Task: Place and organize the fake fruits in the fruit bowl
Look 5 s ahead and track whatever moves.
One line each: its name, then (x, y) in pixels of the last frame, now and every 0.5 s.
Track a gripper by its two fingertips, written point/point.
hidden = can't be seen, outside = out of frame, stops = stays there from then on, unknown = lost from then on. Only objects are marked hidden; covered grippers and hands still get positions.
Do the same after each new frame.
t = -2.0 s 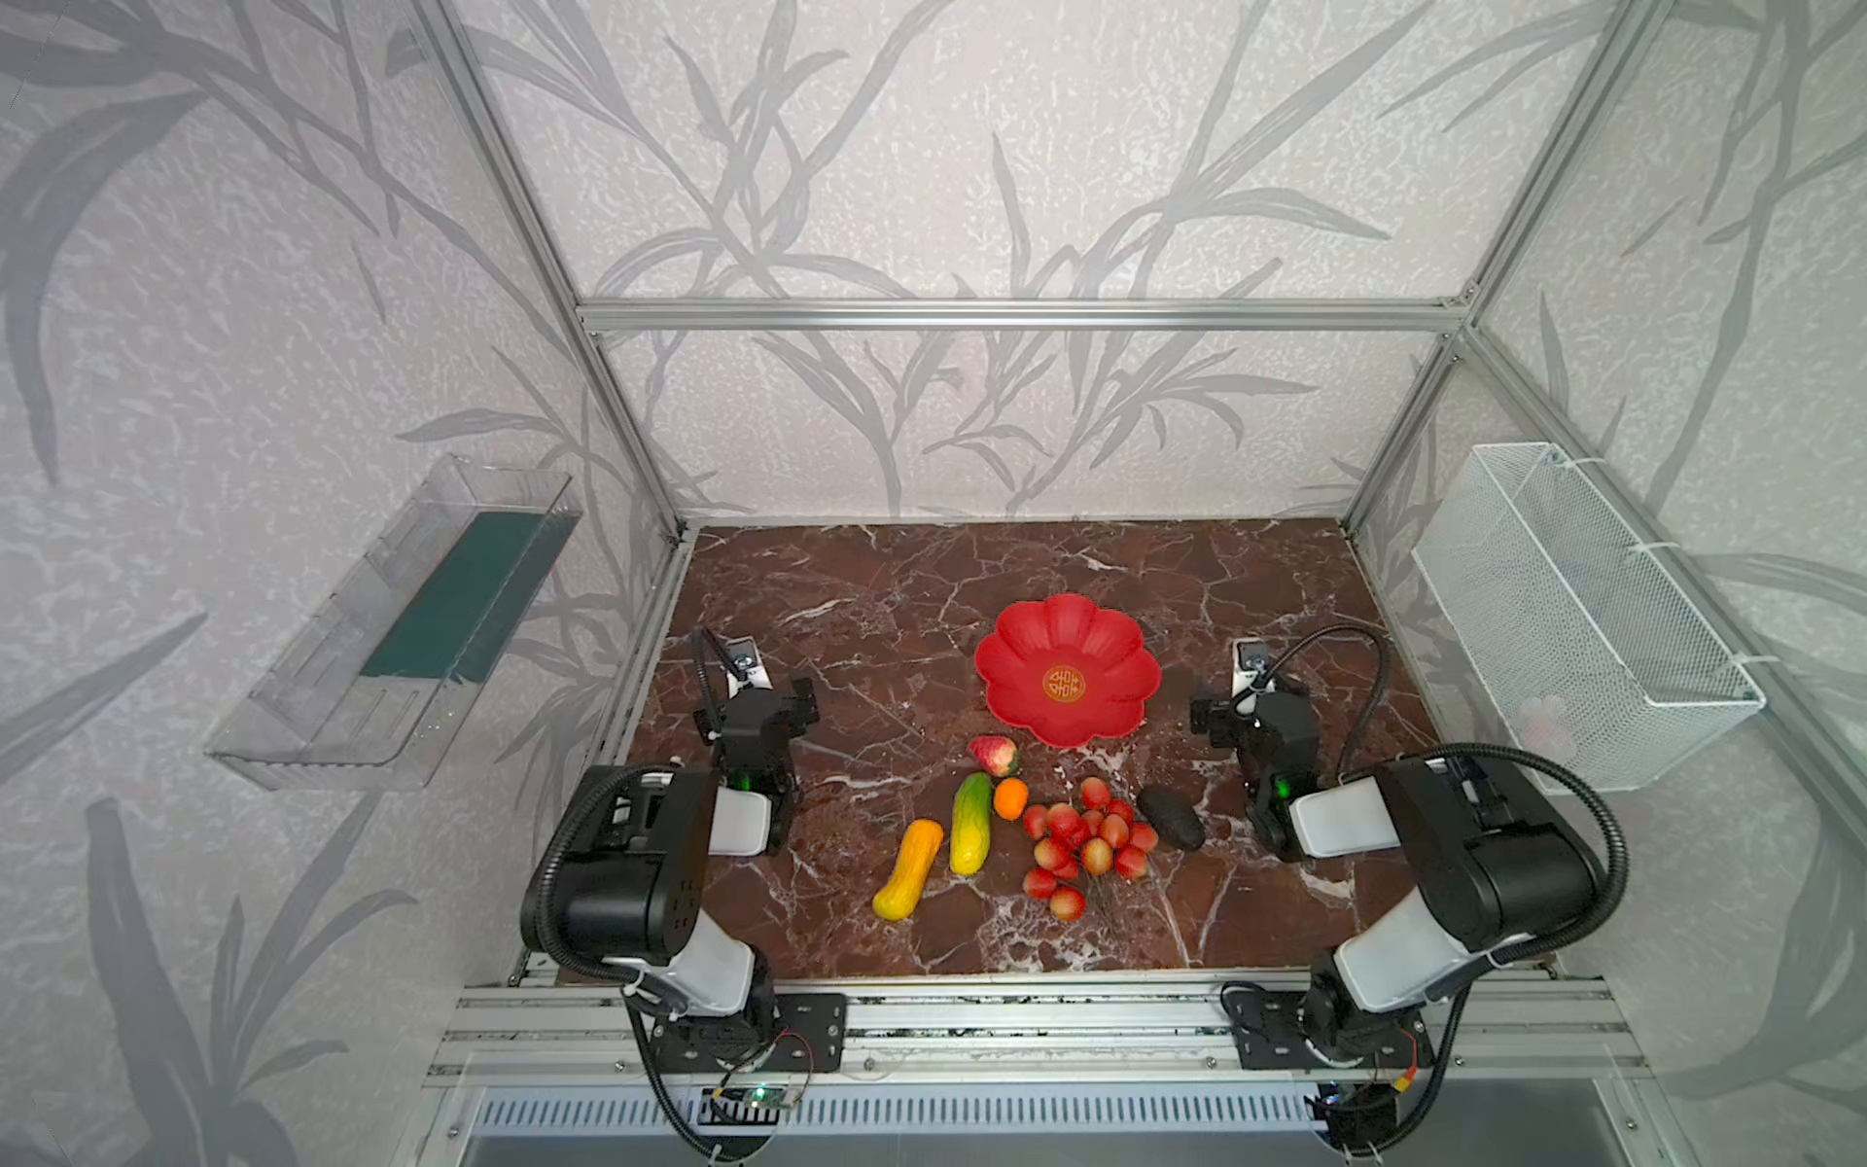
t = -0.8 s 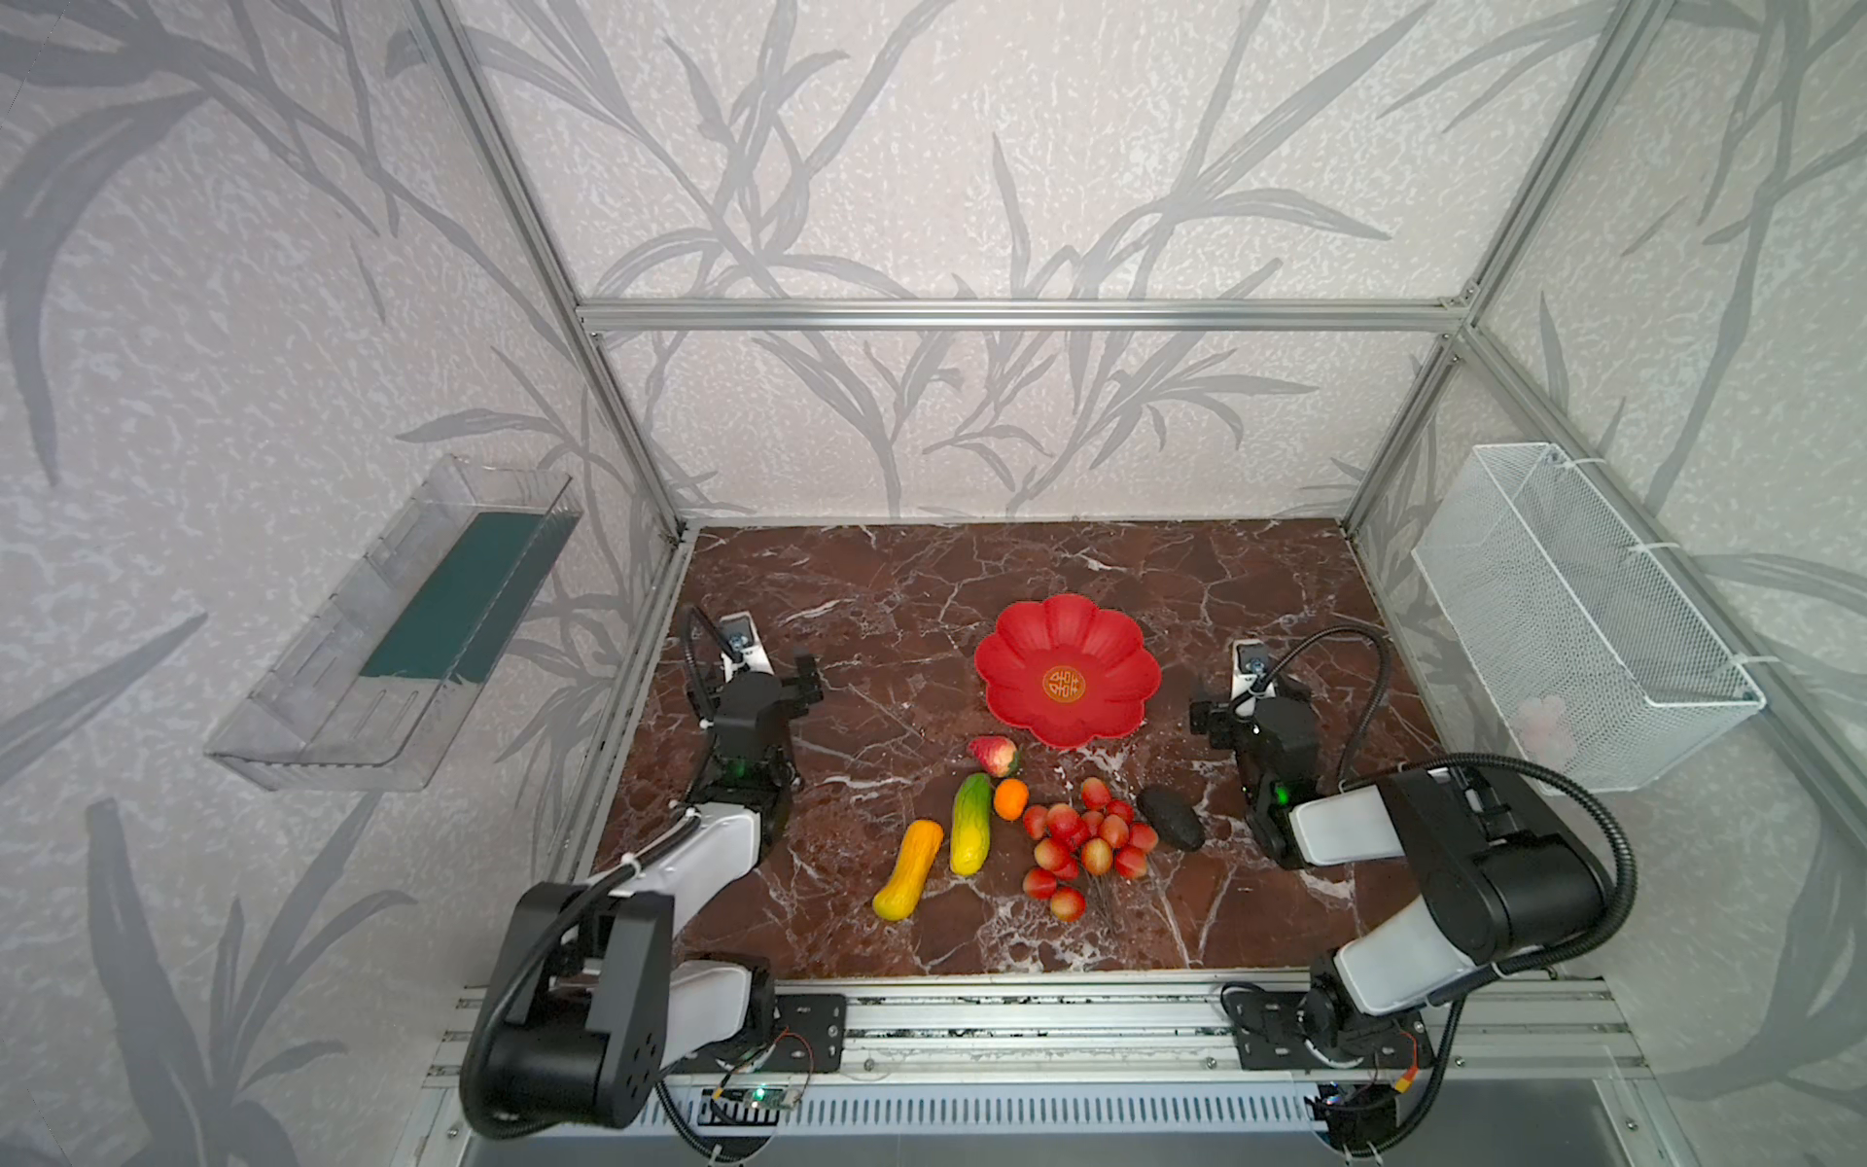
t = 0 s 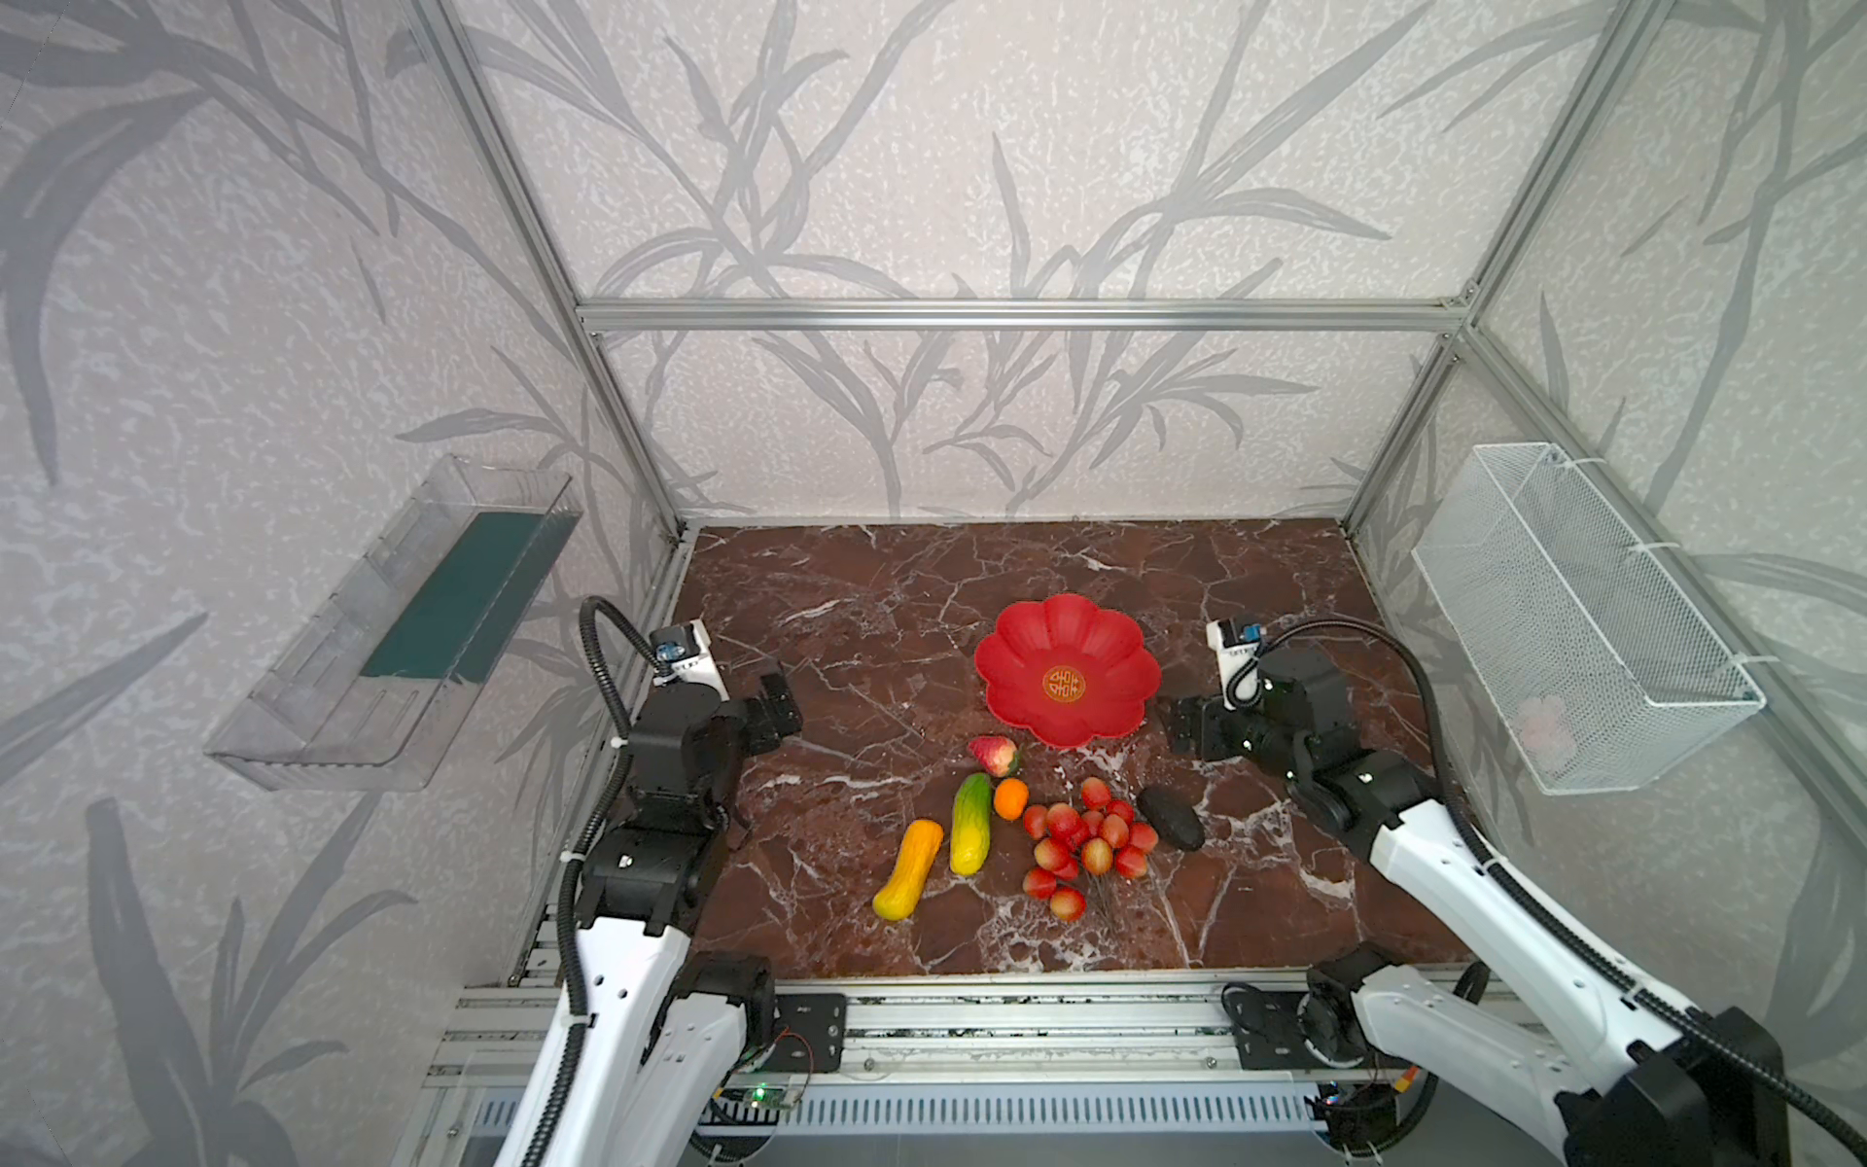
dark avocado: (1170, 817) (1170, 817) (1170, 817) (1174, 778) (1097, 689) (1062, 689) stops
long yellow-orange fruit: (907, 869) (907, 869) (907, 869) (907, 869) (907, 869) (907, 869) (907, 869) (907, 869) (911, 862) (931, 822) (1009, 680)
left gripper: (659, 683)/(779, 671) (668, 689)/(793, 677) (665, 689)/(790, 677) (665, 689)/(790, 677) (665, 689)/(790, 677) (675, 690)/(798, 682) (745, 716)/(848, 726) (870, 812)/(936, 839) (888, 855)/(938, 874) (908, 825)/(948, 840) (992, 677)/(1030, 686)
right gripper: (1158, 709)/(1251, 694) (1144, 814)/(1205, 794) (1152, 826)/(1190, 805) (1157, 787)/(1195, 770) (1079, 697)/(1117, 680) (1044, 692)/(1085, 677) (1057, 687)/(1117, 671) (1124, 710)/(1204, 701) (1153, 735)/(1238, 727) (1170, 735)/(1260, 732) (1190, 750)/(1284, 747)

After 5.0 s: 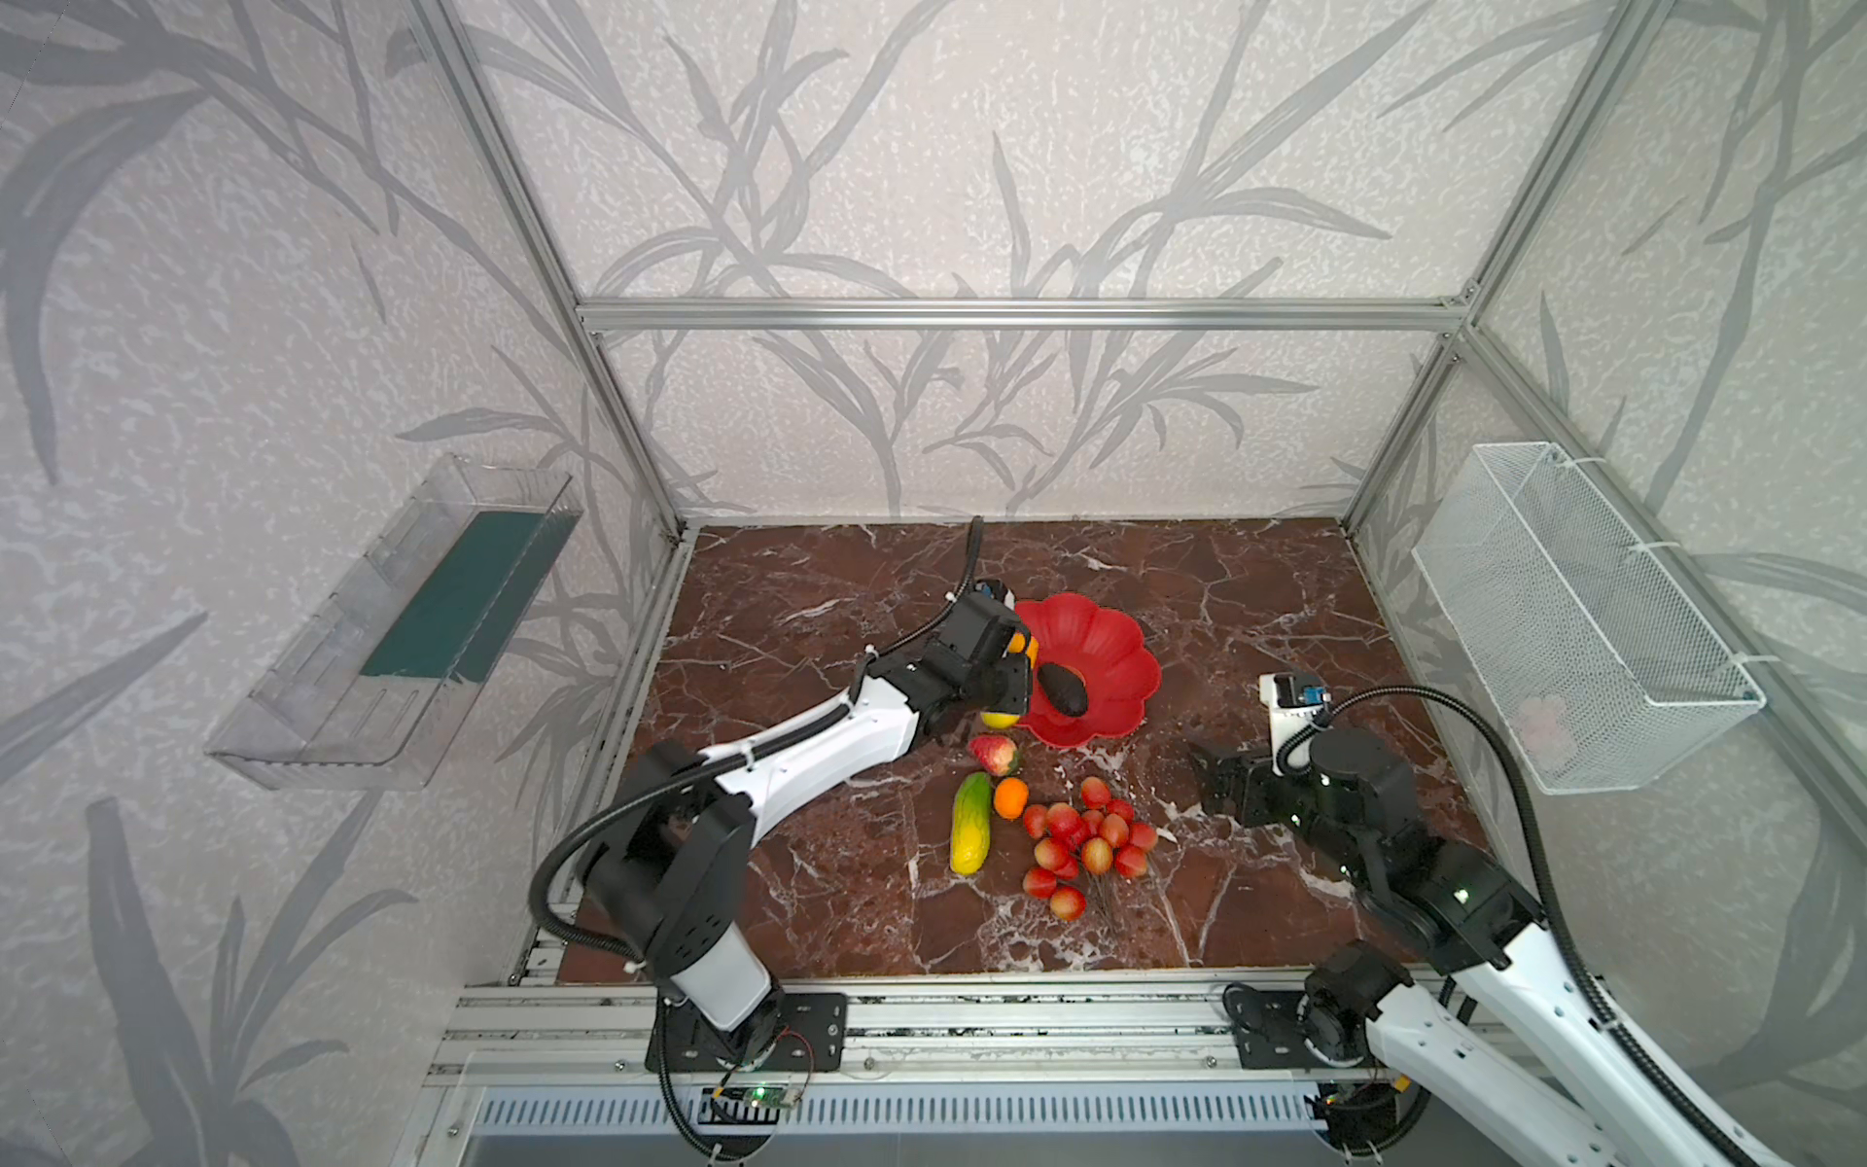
green-yellow mango: (971, 823) (971, 823) (971, 823) (971, 823) (969, 823) (962, 806) (1053, 697) (1104, 688) stops
left gripper: (992, 677)/(1030, 686) (1012, 659)/(1053, 668) (998, 642)/(1059, 651) (899, 756)/(969, 767) (933, 812)/(988, 823) (935, 811)/(980, 823) (1030, 700)/(1068, 718) (1083, 683)/(1119, 701) (1072, 672)/(1126, 692) (921, 641)/(998, 648) (768, 702)/(869, 697)
right gripper: (1190, 750)/(1284, 747) (1205, 764)/(1301, 759) (1199, 761)/(1295, 756) (1173, 753)/(1263, 744) (1180, 758)/(1271, 749) (1186, 761)/(1277, 752) (1187, 764)/(1281, 756) (1200, 779)/(1298, 775) (1194, 776)/(1290, 768) (1111, 782)/(1180, 759) (1013, 812)/(1058, 783)

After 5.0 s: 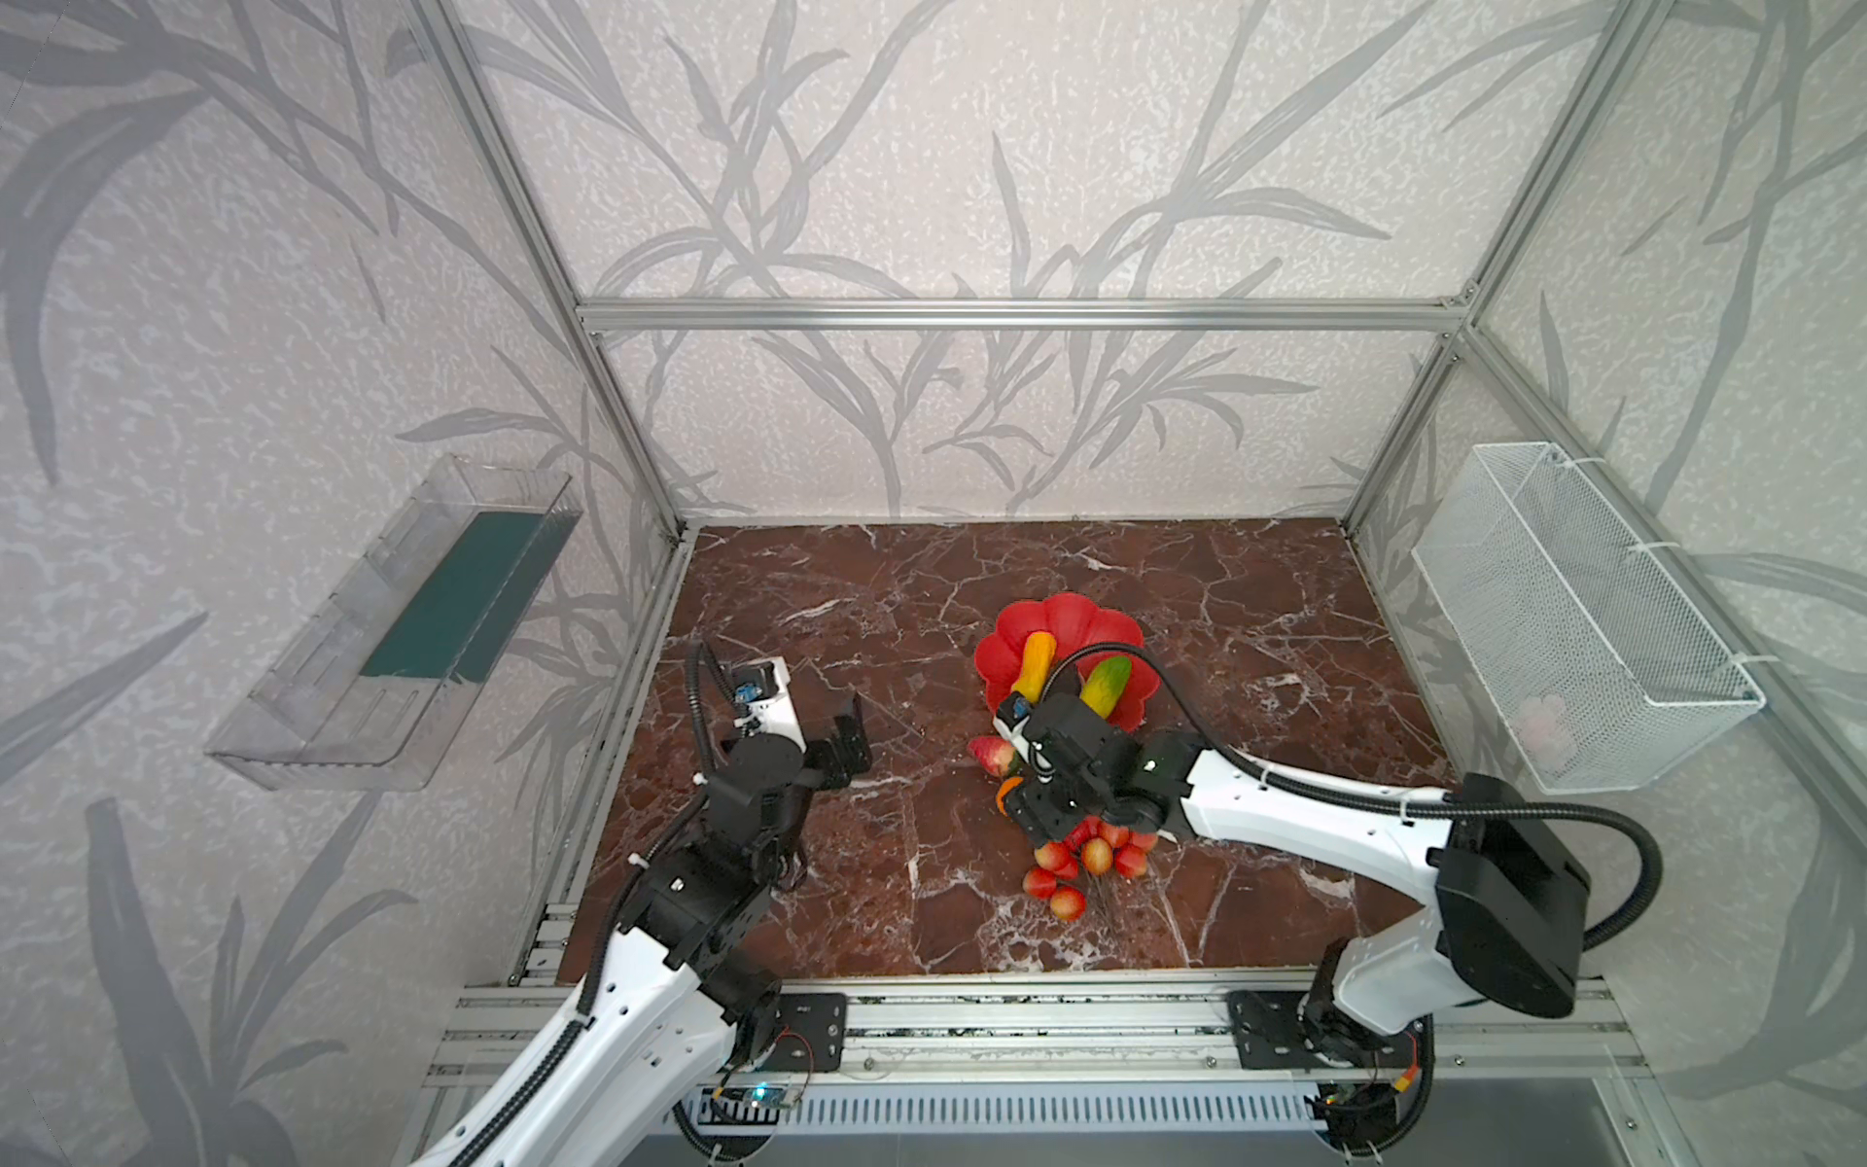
small orange: (1015, 796) hidden hidden hidden hidden hidden (1088, 648) stops
left gripper: (758, 706)/(861, 700) (741, 721)/(846, 712) (735, 726)/(840, 715) (764, 729)/(863, 724) (811, 740)/(897, 747) (846, 750)/(922, 763) (907, 750)/(969, 770) (965, 744)/(1014, 765) (976, 741)/(1021, 767) stops
right gripper: (1006, 814)/(1050, 785) (998, 808)/(1030, 788) (992, 802)/(1024, 782) (1077, 674)/(1109, 659) (1071, 652)/(1103, 638) (1076, 645)/(1114, 634) (1106, 648)/(1170, 636) (1146, 707)/(1232, 696) (1160, 728)/(1250, 719) stops

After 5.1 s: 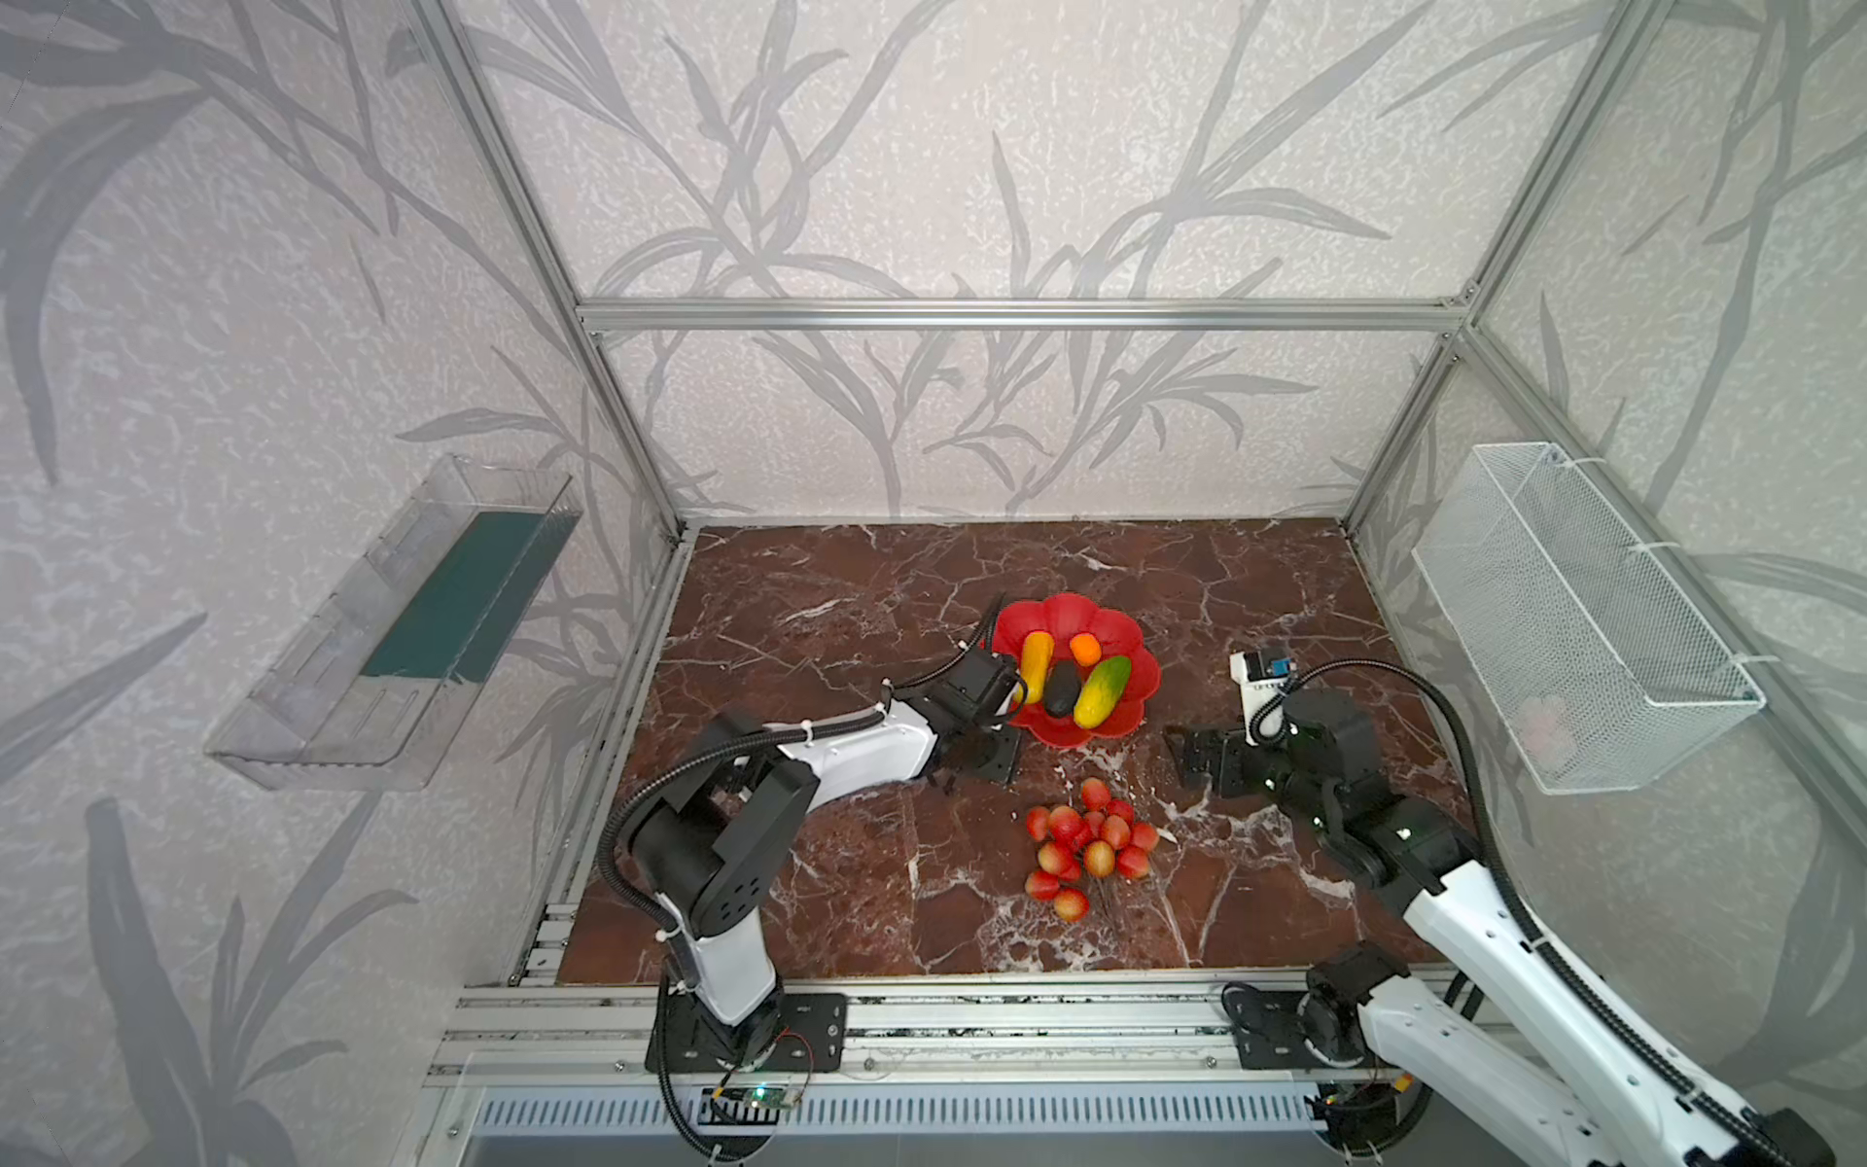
bunch of red lychees: (1085, 846) (1085, 846) (1085, 846) (1085, 846) (1085, 846) (1085, 846) (1085, 845) (1079, 842) (1067, 828) (1062, 752) (1059, 659)
left gripper: (983, 741)/(1018, 761) (983, 727)/(1018, 747) (1022, 696)/(1057, 714) (1035, 692)/(1075, 712) (992, 650)/(1058, 667) (849, 659)/(939, 662) (803, 681)/(903, 678) (794, 687)/(893, 684) (782, 695)/(884, 690) (792, 697)/(896, 695) (808, 697)/(913, 700)
right gripper: (1167, 732)/(1257, 724) (1168, 735)/(1258, 726) (1172, 744)/(1262, 735) (1177, 768)/(1265, 757) (1160, 837)/(1236, 816) (1111, 925)/(1158, 901) (1099, 902)/(1132, 884) (1096, 892)/(1111, 883) (1099, 880)/(1114, 872) (1098, 800)/(1113, 792) (1082, 697)/(1097, 689)

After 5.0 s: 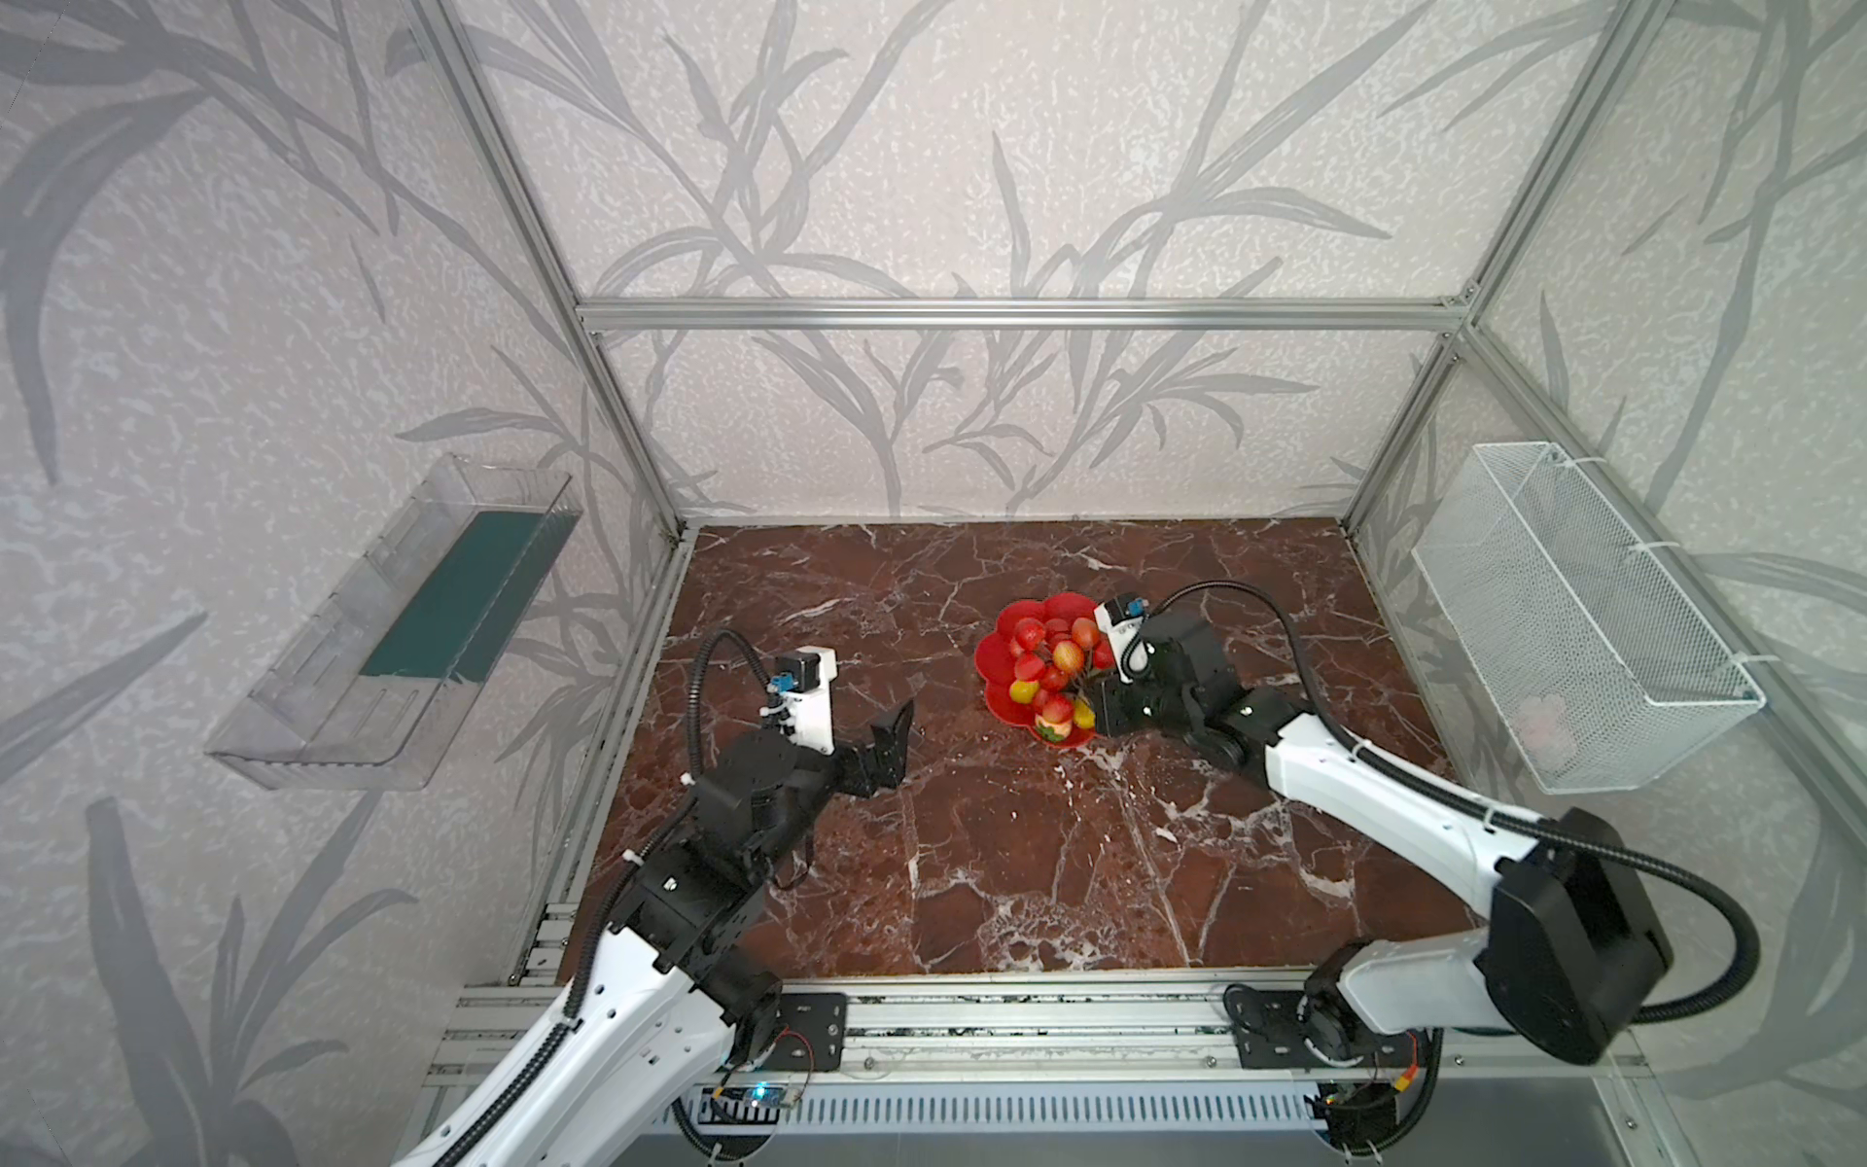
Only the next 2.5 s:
left gripper: (808, 697)/(913, 700) (820, 700)/(922, 706) (808, 697)/(907, 700) (741, 710)/(838, 704) (704, 700)/(807, 686) (700, 694)/(805, 677)
right gripper: (1082, 697)/(1097, 689) (1065, 683)/(1079, 674) (1085, 689)/(1144, 674) (1182, 708)/(1273, 700) stops

